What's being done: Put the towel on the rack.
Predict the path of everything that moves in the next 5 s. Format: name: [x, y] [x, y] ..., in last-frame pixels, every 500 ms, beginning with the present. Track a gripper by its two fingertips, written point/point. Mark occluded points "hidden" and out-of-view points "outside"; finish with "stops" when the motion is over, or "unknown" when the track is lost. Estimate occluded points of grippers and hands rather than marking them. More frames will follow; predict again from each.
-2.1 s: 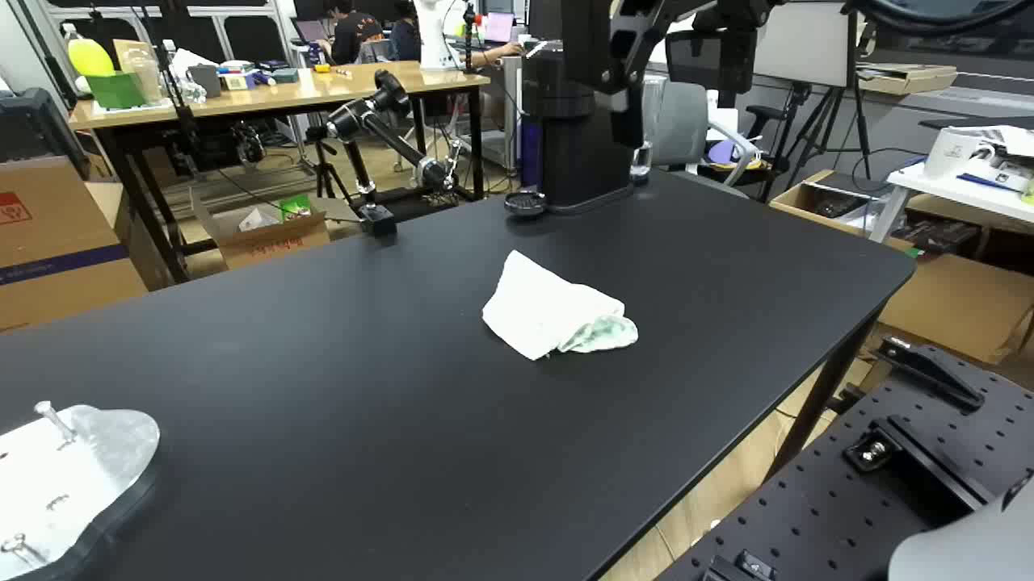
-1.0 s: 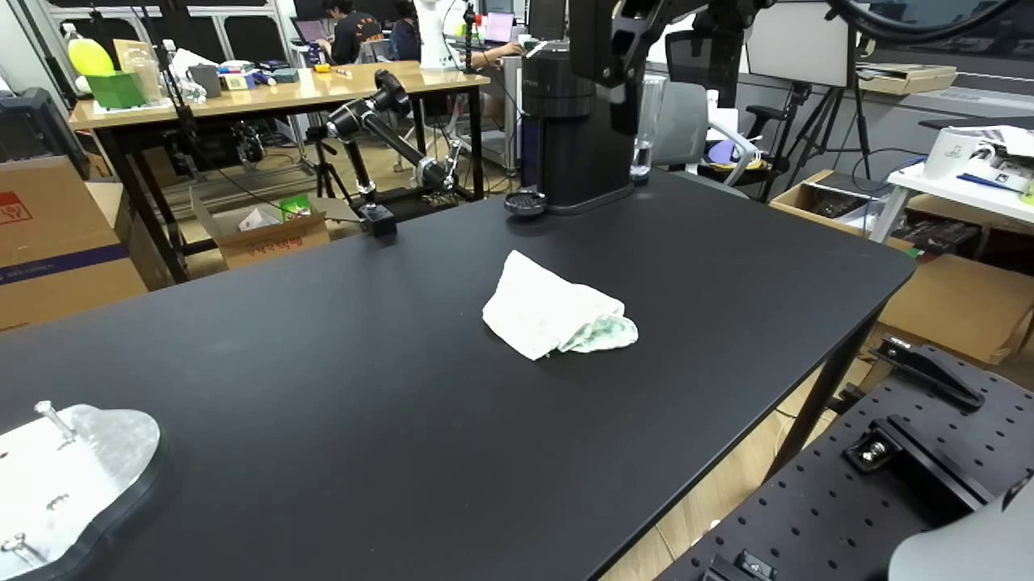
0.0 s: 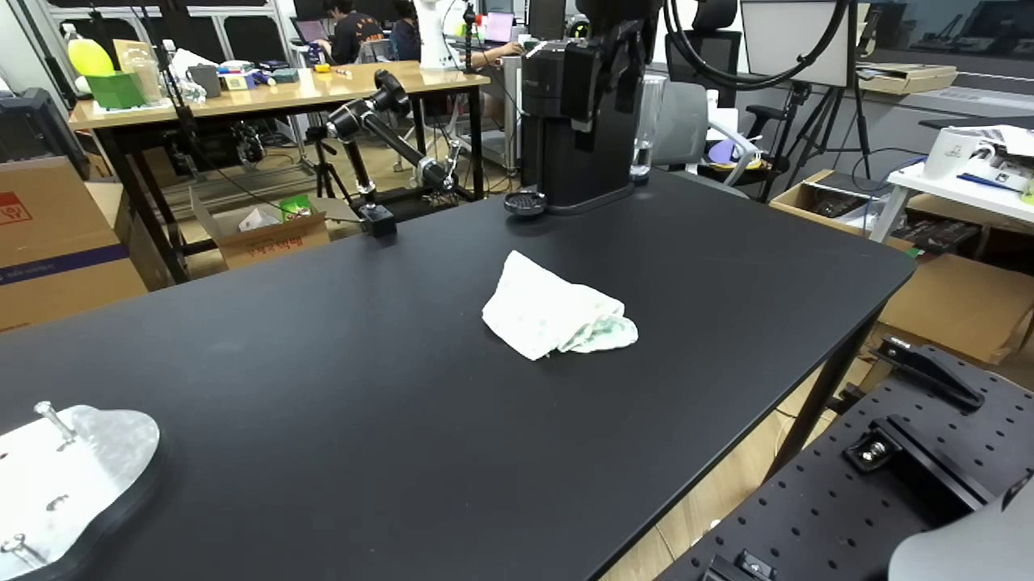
white towel with green pattern: [553, 311] [553, 311] [553, 311] [553, 311] [553, 311] [552, 313] [545, 303] [517, 246] [518, 142] [493, 77] [446, 88]
black robot gripper: [585, 149]/[625, 110] [568, 206]/[604, 157] [539, 249]/[570, 204] [517, 268]/[549, 230] [497, 284]/[529, 253] [501, 281]/[517, 264] [505, 251]/[511, 247] [512, 160]/[518, 157] [525, 53]/[532, 50] outside outside

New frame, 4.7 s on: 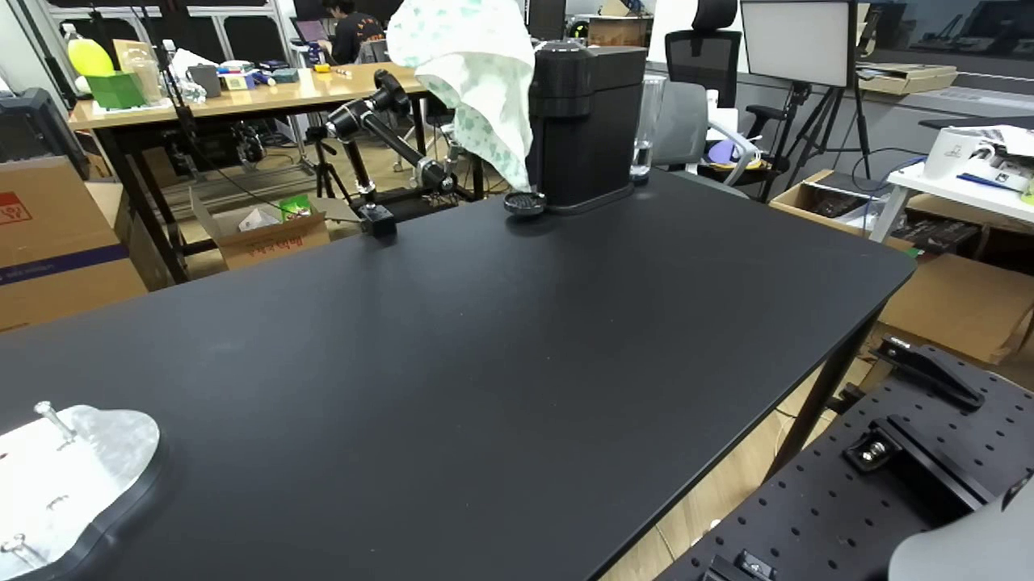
white towel with green pattern: [472, 68] [433, 98] [395, 124] [372, 119] [361, 112] [399, 139] [448, 172] [454, 176] [439, 172] [430, 172] [434, 186]
black robot gripper: outside outside [356, 24]/[363, 21] [313, 27]/[319, 24] [297, 23]/[304, 20] [369, 54]/[375, 51] [458, 92]/[465, 90] [450, 95]/[456, 92] [410, 85]/[417, 81] [384, 88]/[392, 84] [381, 109]/[389, 104]

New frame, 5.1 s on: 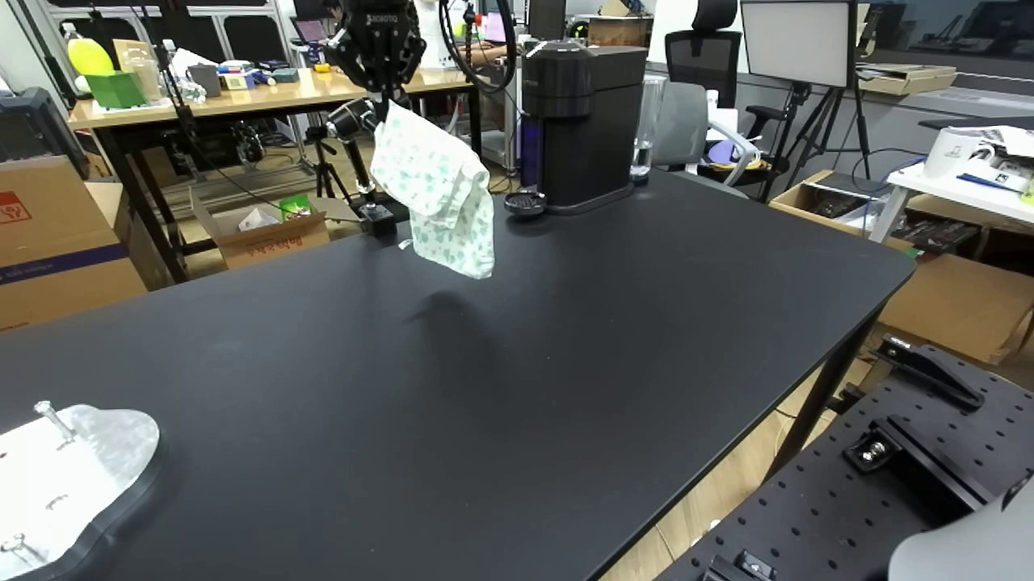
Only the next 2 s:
white towel with green pattern: [436, 187] [447, 199] [457, 209] stops
black robot gripper: [381, 111]/[389, 105] [378, 119]/[395, 112] [370, 124]/[402, 114] [353, 115]/[407, 104] [344, 105]/[407, 95]

